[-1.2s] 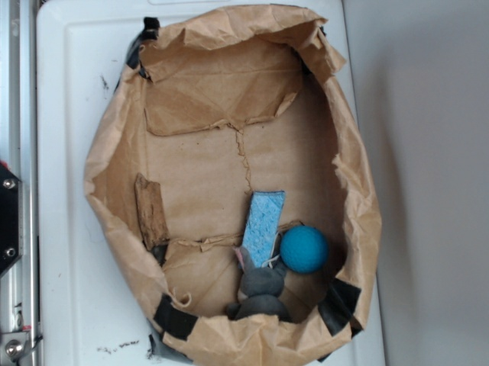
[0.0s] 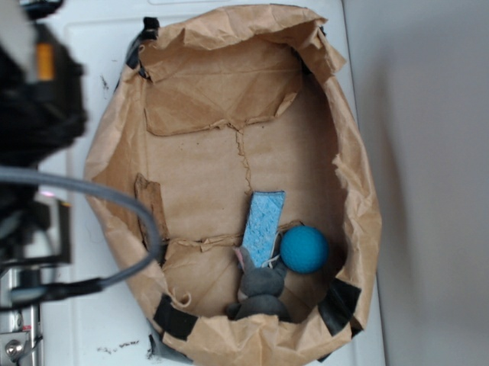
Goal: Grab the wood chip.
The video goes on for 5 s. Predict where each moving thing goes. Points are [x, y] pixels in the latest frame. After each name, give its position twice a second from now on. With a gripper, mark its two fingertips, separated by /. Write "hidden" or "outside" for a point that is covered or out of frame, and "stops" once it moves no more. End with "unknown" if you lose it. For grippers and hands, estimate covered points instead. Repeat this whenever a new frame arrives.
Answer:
black robot gripper: [31, 107]/[31, 172] [164, 123]/[164, 186] [241, 133]/[236, 193] [228, 131]/[210, 187] [210, 126]/[183, 178] [202, 138]/[176, 187] [199, 156]/[174, 203] [184, 168]/[166, 215] [162, 184]/[150, 224] [167, 193]/[161, 217] [189, 165]/[181, 188]

